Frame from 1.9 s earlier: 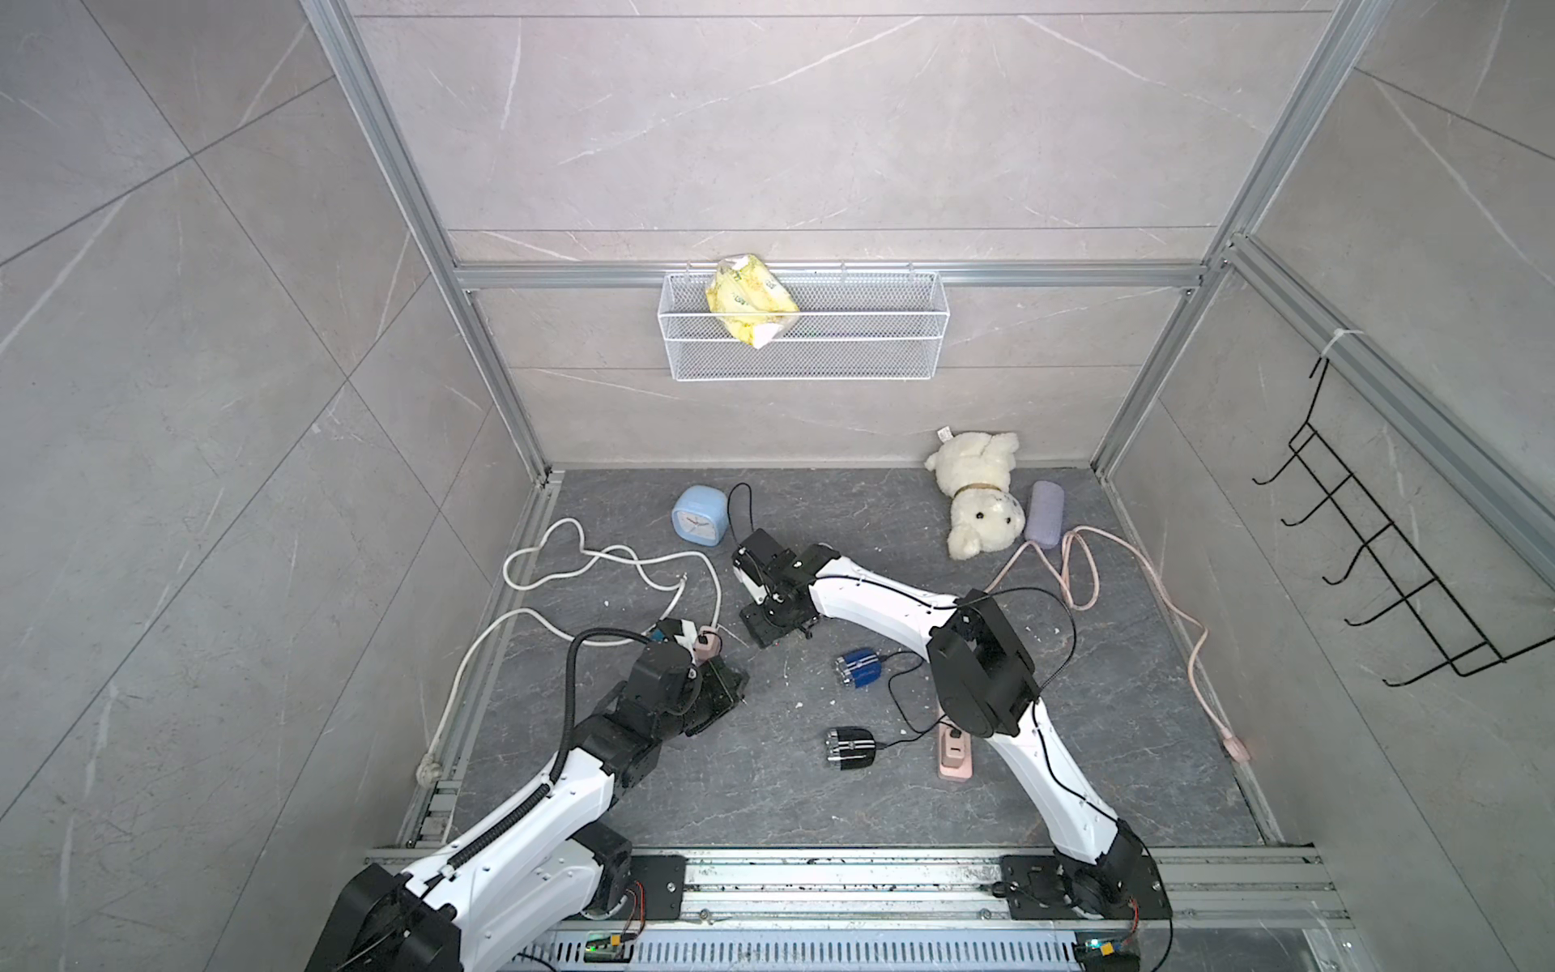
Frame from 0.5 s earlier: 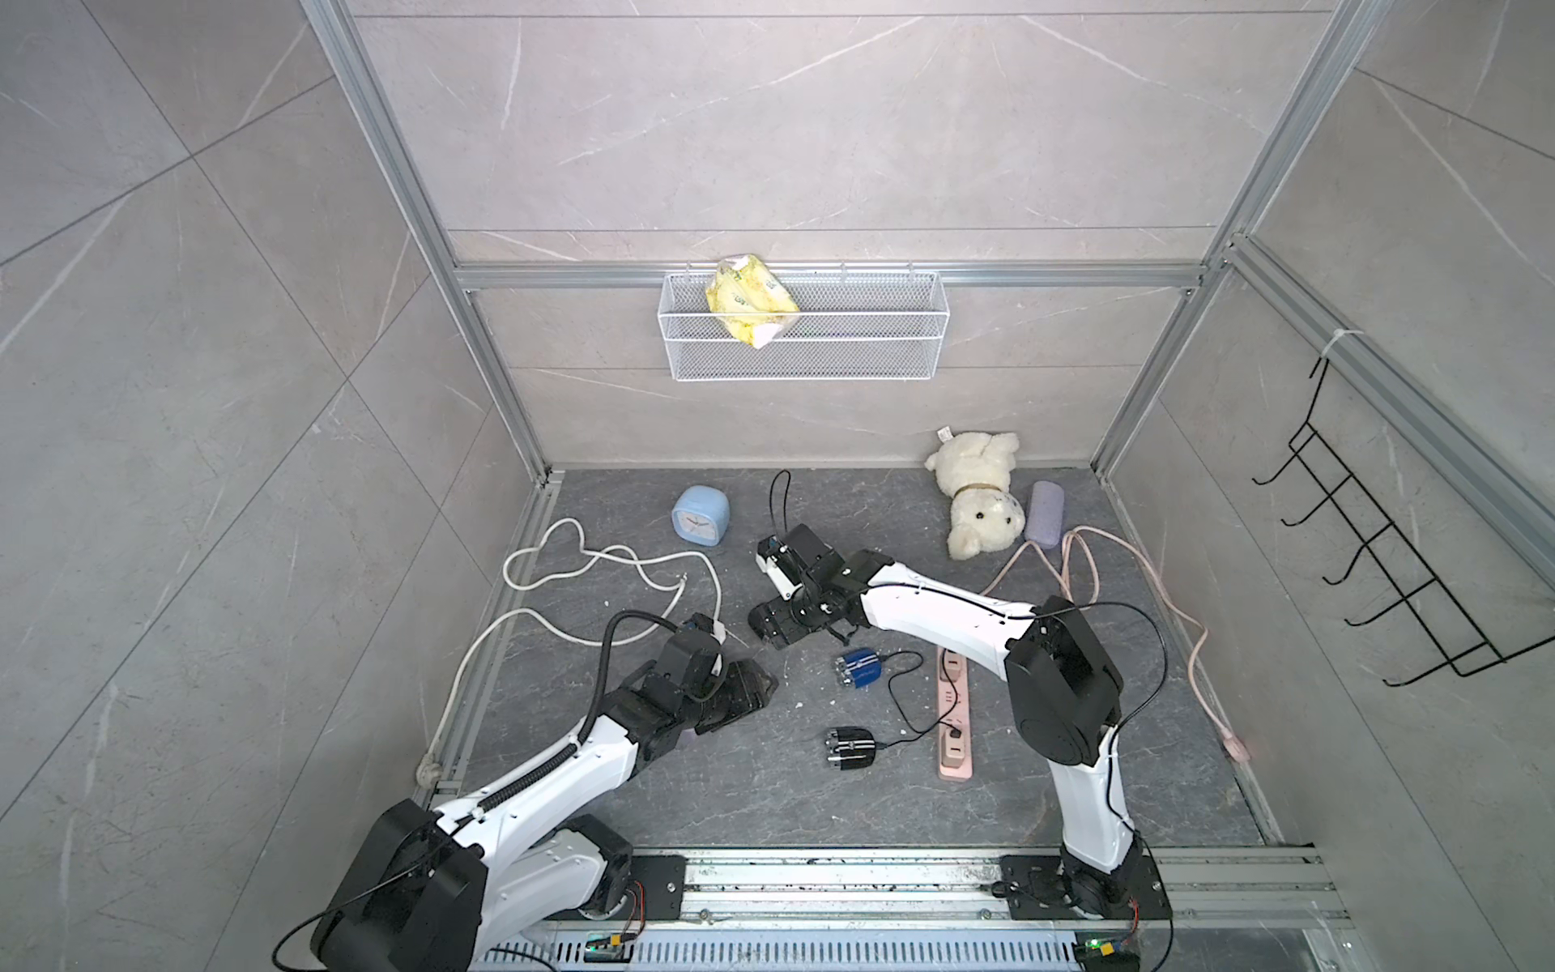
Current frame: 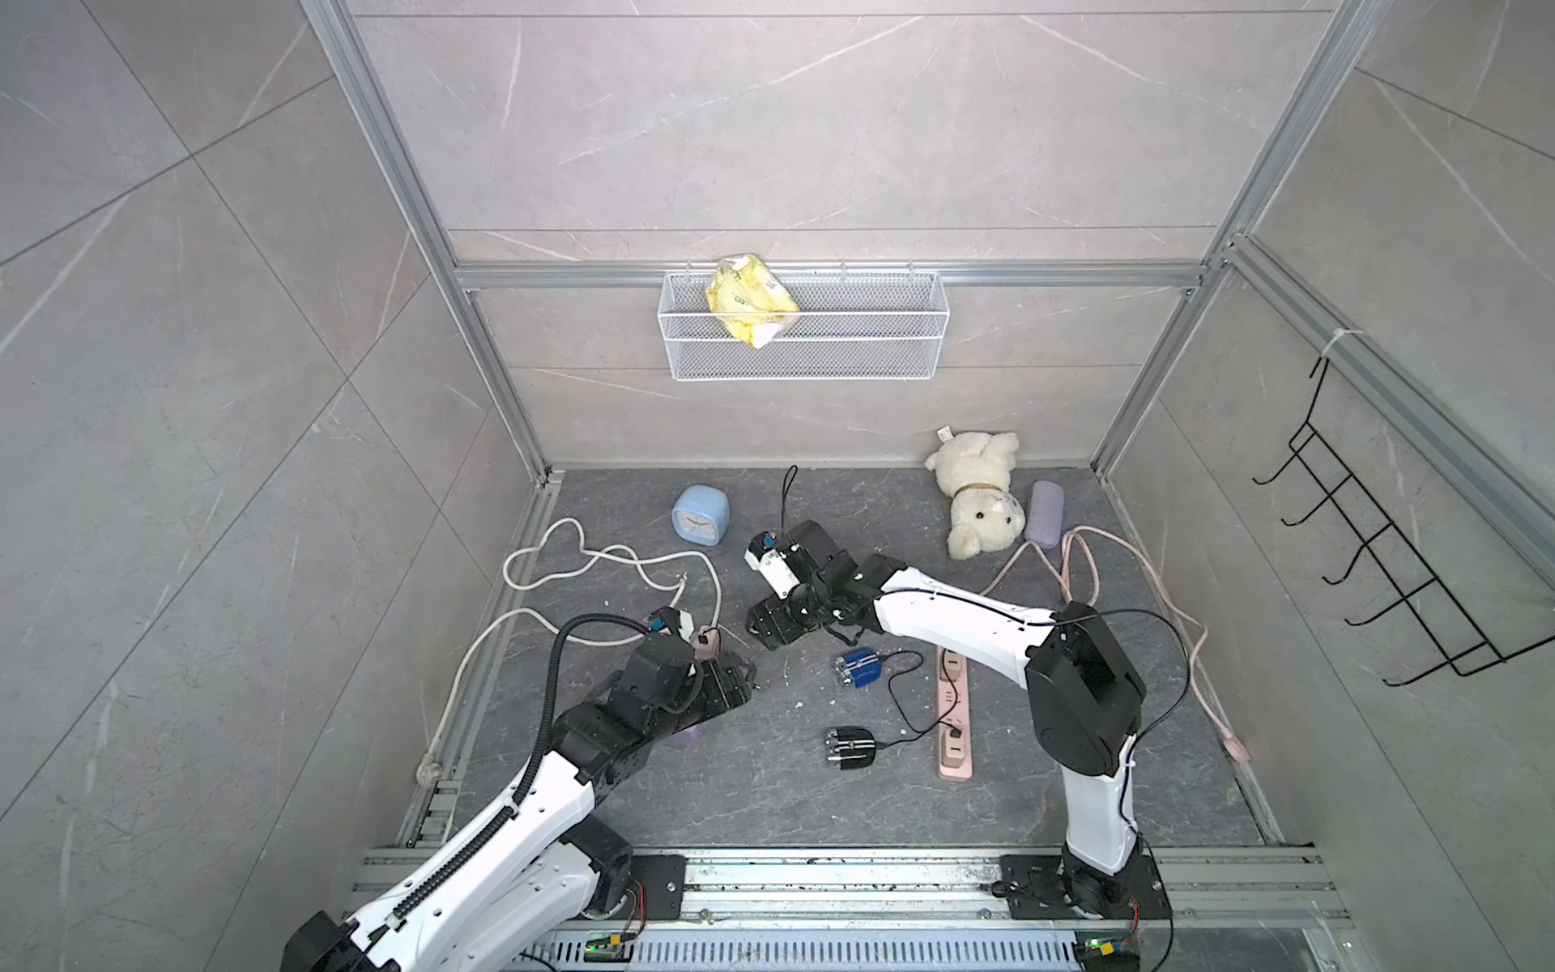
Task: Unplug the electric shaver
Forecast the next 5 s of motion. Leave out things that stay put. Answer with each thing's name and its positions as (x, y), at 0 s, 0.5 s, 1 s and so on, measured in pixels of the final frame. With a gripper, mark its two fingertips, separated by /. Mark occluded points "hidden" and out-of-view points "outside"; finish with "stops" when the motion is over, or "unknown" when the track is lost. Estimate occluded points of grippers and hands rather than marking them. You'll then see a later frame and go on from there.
robot's left gripper: (710, 686)/(752, 667) (688, 699)/(693, 695) stops
robot's right gripper: (748, 630)/(782, 606) (711, 641)/(739, 608) (685, 656)/(708, 620) (692, 666)/(711, 631) (693, 663)/(709, 632) (692, 663)/(706, 632) (698, 657)/(708, 634) (699, 655)/(710, 633) (691, 629)/(704, 607) (733, 610)/(751, 593) (730, 623)/(747, 609)

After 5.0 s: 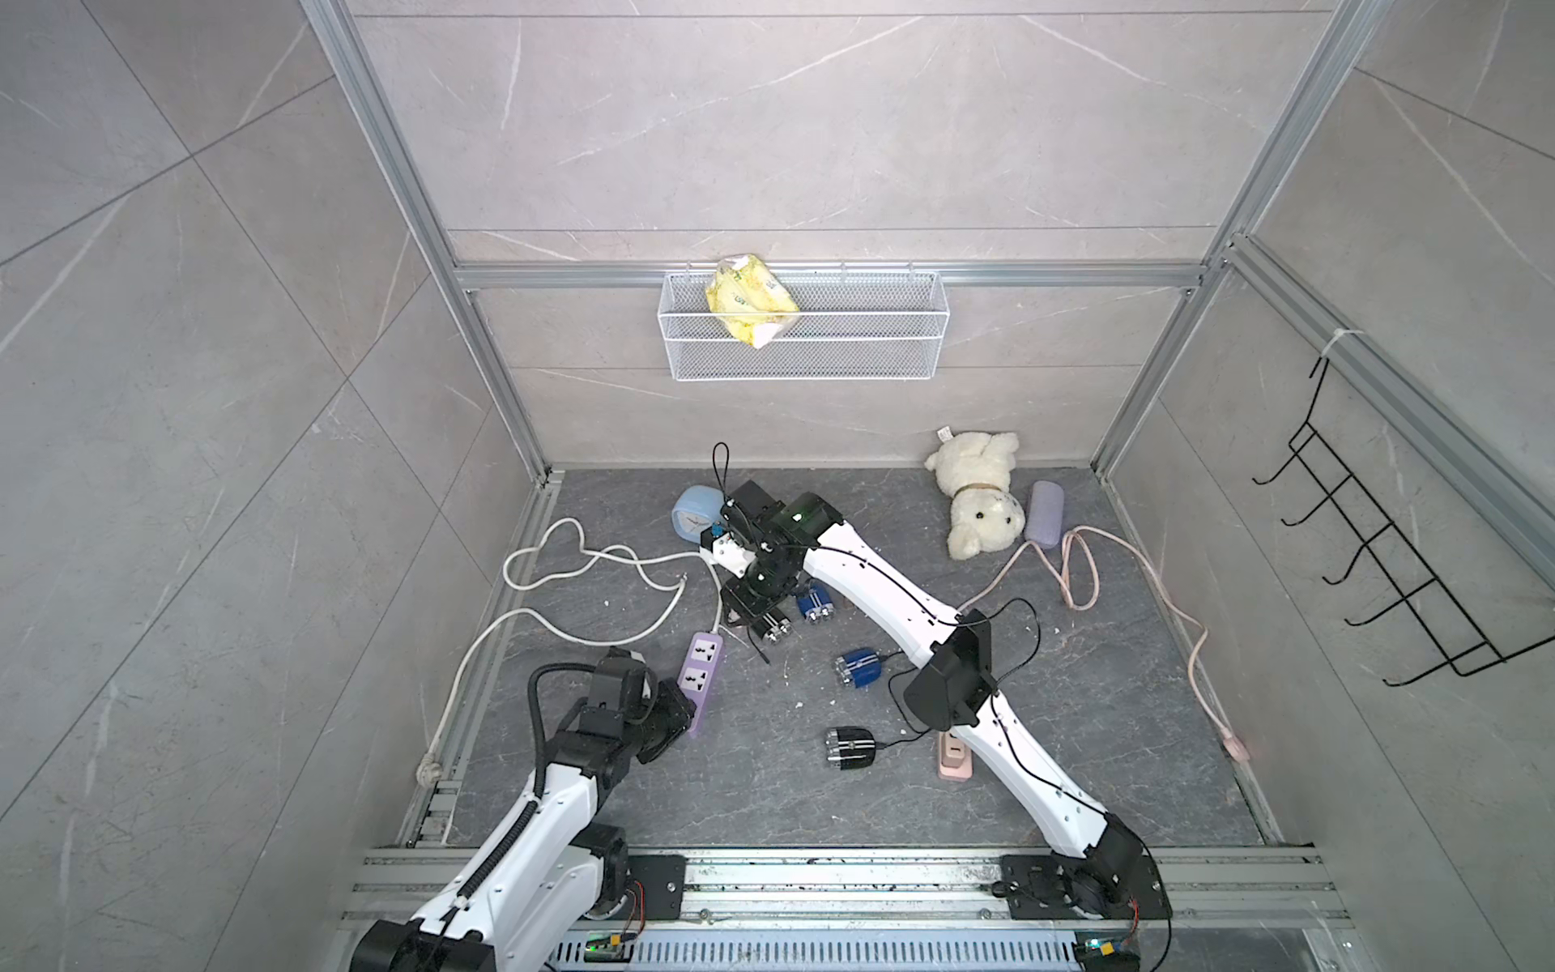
robot's left gripper: (691, 707)/(692, 706) (692, 706)/(693, 705) (692, 705)/(694, 704) (692, 705)/(694, 704) (690, 708)/(692, 706) (662, 693)/(697, 669) (673, 692)/(716, 679) (672, 689)/(716, 681) (674, 683)/(718, 677) (686, 681)/(716, 676) (666, 710)/(707, 700)
robot's right gripper: (730, 623)/(747, 609) (727, 644)/(743, 631) (731, 648)/(748, 636) (728, 655)/(752, 640) (721, 639)/(747, 623) (740, 606)/(768, 587) (809, 629)/(844, 608) (832, 644)/(868, 625) (828, 644)/(865, 626) stops

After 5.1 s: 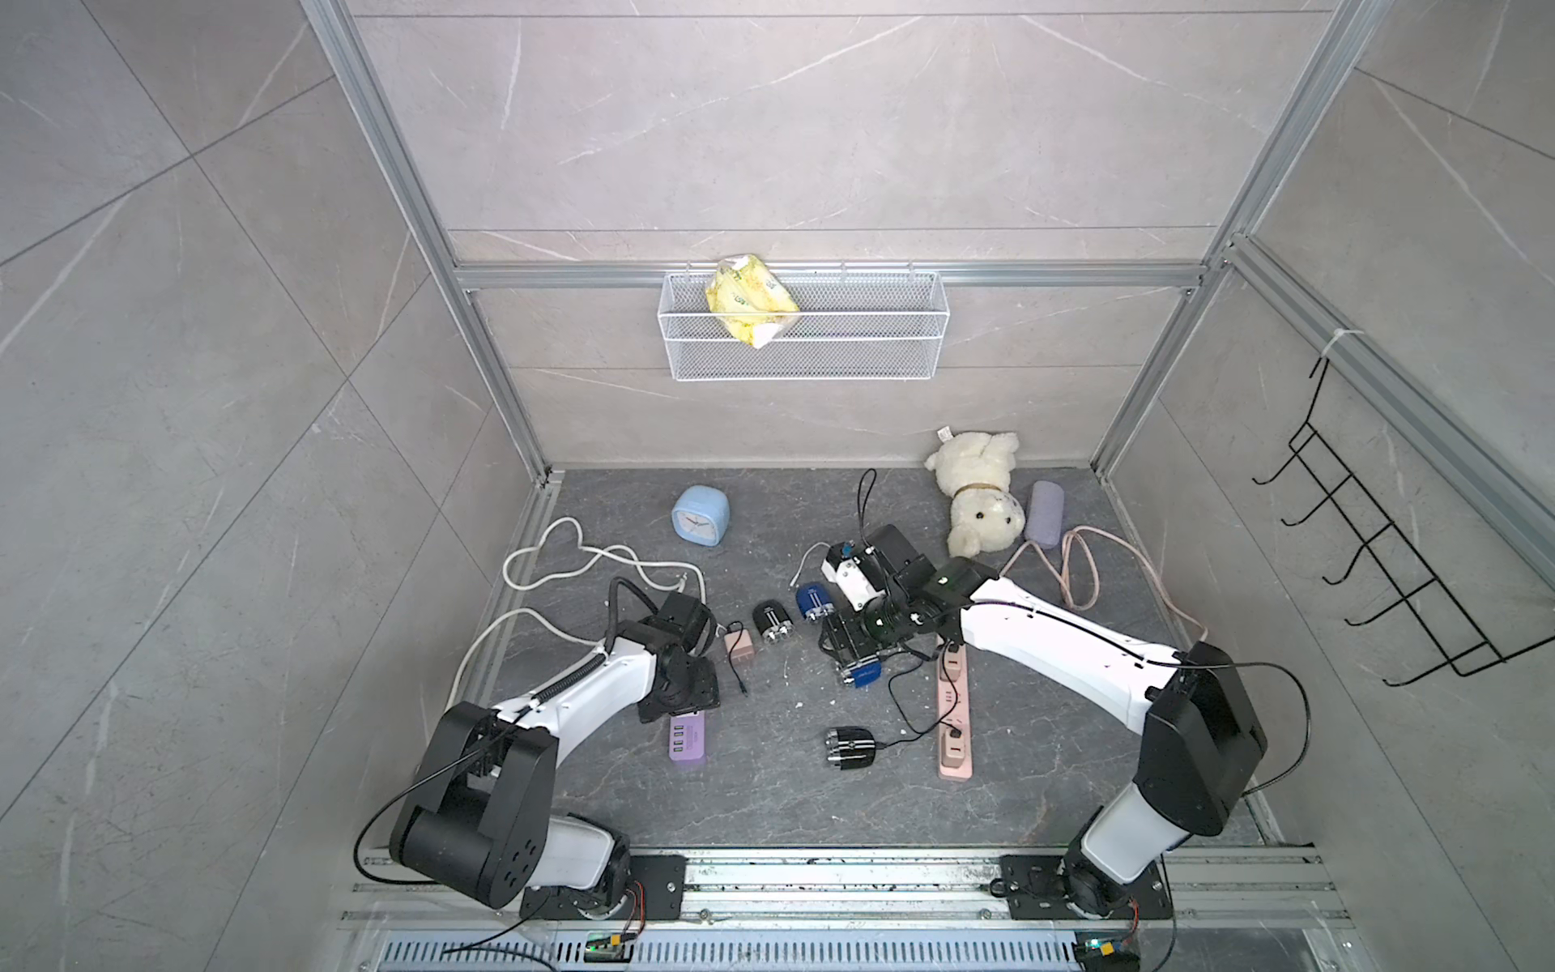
robot's left gripper: (665, 707)/(708, 698) (709, 645)/(752, 642) (717, 650)/(757, 652) (718, 655)/(754, 658) (714, 641)/(740, 642) (717, 628)/(756, 630) (741, 609)/(789, 620) (818, 660)/(869, 698) (830, 703)/(873, 756) (842, 709)/(875, 768) (845, 721)/(874, 780)
robot's right gripper: (822, 647)/(857, 631) (834, 654)/(870, 637) (845, 663)/(881, 646) (845, 663)/(882, 646) (845, 662)/(882, 646) (847, 660)/(885, 644) (878, 647)/(921, 634) (927, 645)/(977, 640) (960, 645)/(1015, 647) (952, 655)/(1006, 656) (950, 658)/(1004, 659)

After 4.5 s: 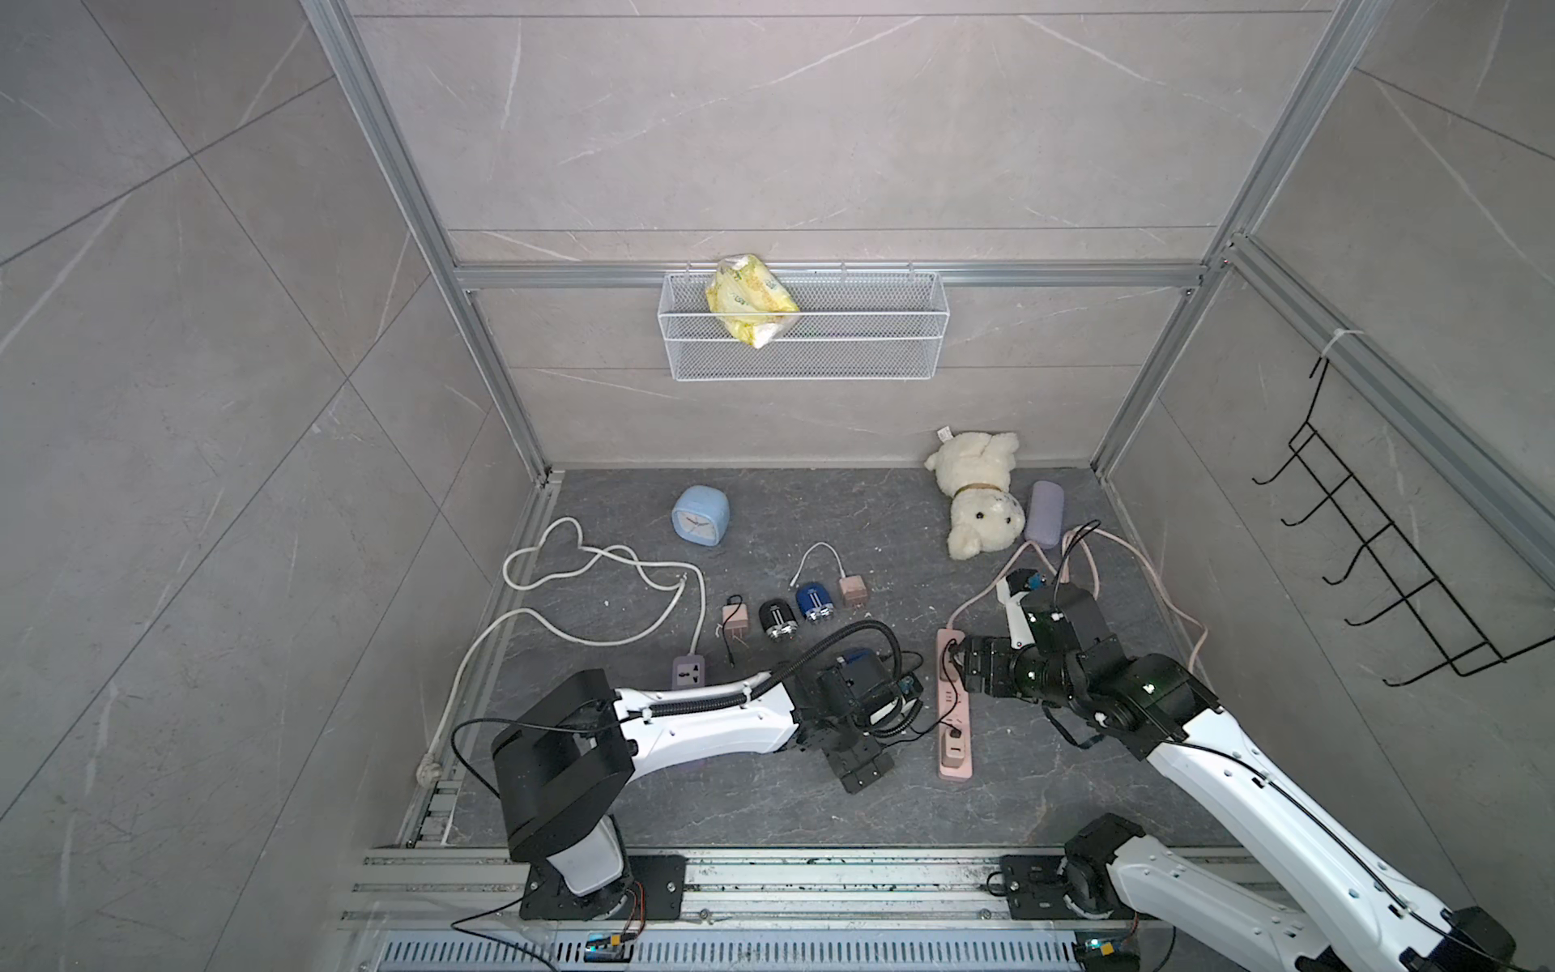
robot's right gripper: (952, 655)/(1006, 656) (950, 658)/(1004, 659) (948, 658)/(1001, 659) (945, 656)/(998, 658) (943, 658)/(990, 658) (926, 708)/(947, 713) (910, 728)/(920, 736) (879, 724)/(889, 731) (878, 712)/(885, 719) stops

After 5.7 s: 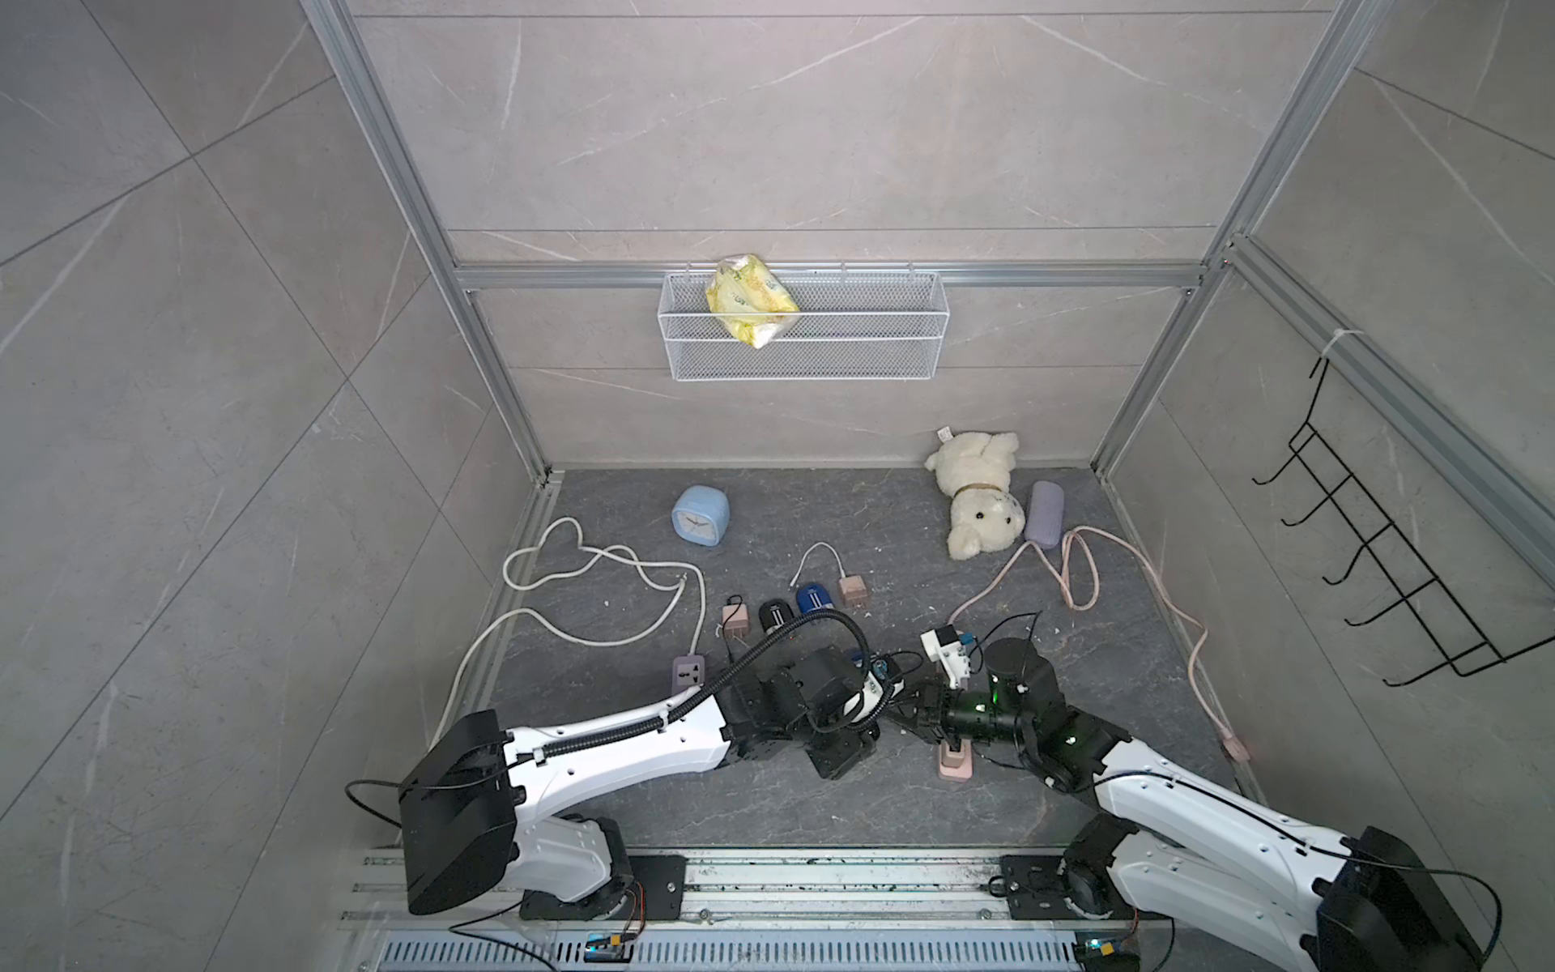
robot's left gripper: (848, 715)/(871, 751) (848, 716)/(871, 751) (832, 706)/(858, 738) (774, 696)/(808, 713) (759, 706)/(792, 718) (760, 701)/(801, 715) (758, 702)/(802, 716) (767, 688)/(812, 702) (859, 671)/(904, 697) (918, 690)/(967, 718) (932, 723)/(986, 756)
robot's right gripper: (875, 706)/(877, 707) (882, 704)/(883, 705) (892, 710)/(894, 711) (907, 728)/(909, 728) (909, 731)/(910, 732) (907, 732)/(909, 733) (904, 734)/(910, 737) (905, 720)/(931, 729) (999, 659)/(1045, 674) (1051, 665)/(1118, 693) (1027, 662)/(1097, 687)

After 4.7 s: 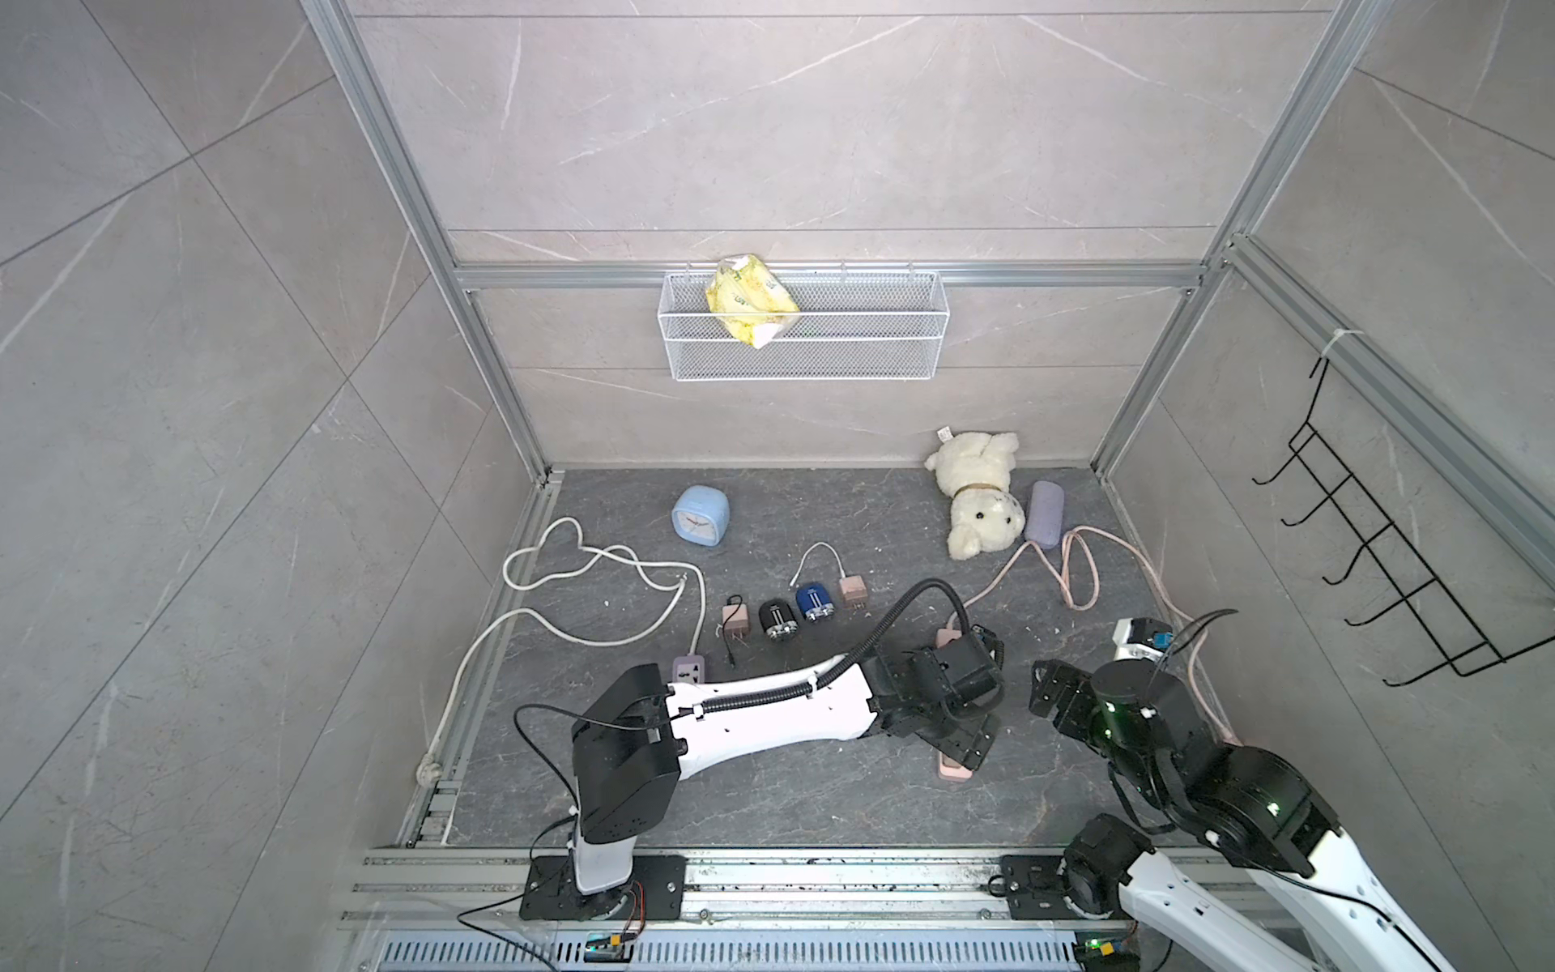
robot's left gripper: (934, 709)/(987, 742) (924, 726)/(978, 759) (929, 720)/(975, 742) (937, 734)/(958, 743) (916, 736)/(934, 743) (908, 733)/(926, 740) (904, 729)/(922, 735) (904, 727)/(922, 733) (902, 727)/(920, 733) (898, 716)/(933, 728) (888, 725)/(924, 738)
robot's right gripper: (1035, 666)/(1103, 692) (1024, 660)/(1092, 685) (1026, 663)/(1091, 686) (1019, 674)/(1076, 693) (977, 715)/(1027, 733) (945, 720)/(981, 746) (922, 713)/(949, 742) (917, 711)/(937, 735) stops

